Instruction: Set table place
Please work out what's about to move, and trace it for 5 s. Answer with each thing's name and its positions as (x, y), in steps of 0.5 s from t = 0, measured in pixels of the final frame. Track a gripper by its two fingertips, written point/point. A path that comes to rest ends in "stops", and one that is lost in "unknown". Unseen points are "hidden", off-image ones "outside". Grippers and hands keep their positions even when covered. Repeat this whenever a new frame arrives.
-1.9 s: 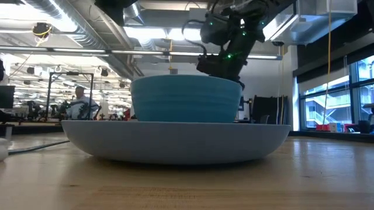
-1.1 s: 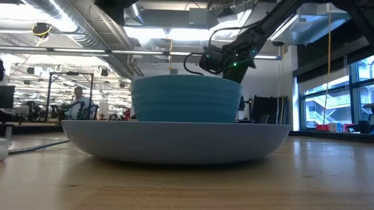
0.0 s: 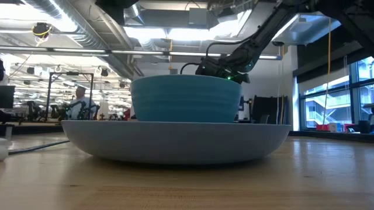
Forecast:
spoon with yellow handle: hidden hidden hidden (256, 71) (240, 35) (232, 68) (210, 76) (210, 88) (210, 85) (209, 81) (207, 81)
blue bowl: (186, 107) (186, 107) (186, 107) (186, 107) (186, 107) (186, 107) (185, 107) (179, 108) stops
robot's right gripper: (201, 138)/(208, 138) (205, 141)/(207, 141) (216, 110)/(218, 110) (237, 82)/(238, 83) (230, 41)/(232, 44) (222, 75)/(225, 78) (203, 85)/(206, 88) (201, 101)/(206, 104) (200, 94)/(205, 97) (205, 87)/(210, 91) (201, 90)/(206, 94)

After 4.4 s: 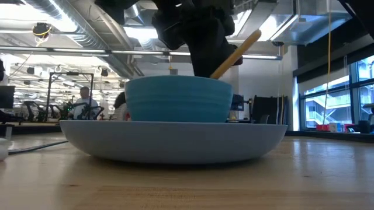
spoon with yellow handle: (209, 80) (208, 81) (205, 82) (200, 94) stops
blue bowl: (179, 108) (178, 108) (176, 108) (167, 108) (162, 107) stops
light gray plate: (174, 141) (174, 141) (174, 141) (161, 141) stops
robot's left gripper: (121, 22)/(123, 23) (120, 25)/(123, 26) (121, 27)/(122, 27) (121, 27)/(121, 27) (121, 27)/(122, 27) (120, 27)/(123, 27) (121, 27)/(124, 27) (121, 27)/(124, 28) (116, 21)/(118, 22) (75, 7)/(76, 7) (112, 42)/(112, 42)
robot's right gripper: (202, 89)/(207, 93) (203, 89)/(207, 93) (199, 91)/(203, 94) (194, 102)/(199, 105) (187, 98)/(196, 104) (176, 73)/(190, 83) outside outside outside outside outside/(290, 9)

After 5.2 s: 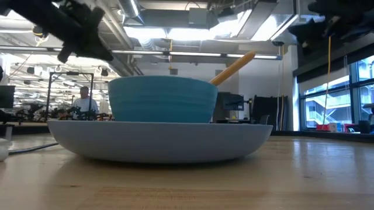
robot's left gripper: (112, 58)/(113, 57) (102, 63)/(104, 62) (92, 87)/(95, 86) (86, 100)/(87, 99) (100, 77)/(100, 76) (112, 46)/(112, 46) (105, 73)/(104, 71) (102, 86)/(100, 85) (100, 97)/(98, 97) (100, 92)/(98, 91) (101, 57)/(100, 55)
robot's right gripper: (308, 8)/(289, 29) (319, 44)/(300, 60) (321, 52)/(302, 68) stops

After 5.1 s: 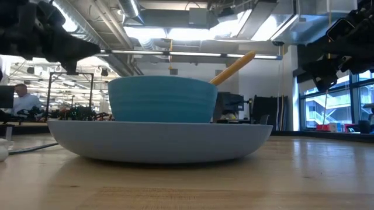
robot's left gripper: (100, 51)/(99, 50) (98, 37)/(98, 37) (98, 37)/(98, 37) (98, 43)/(97, 42) (85, 41)/(81, 39) stops

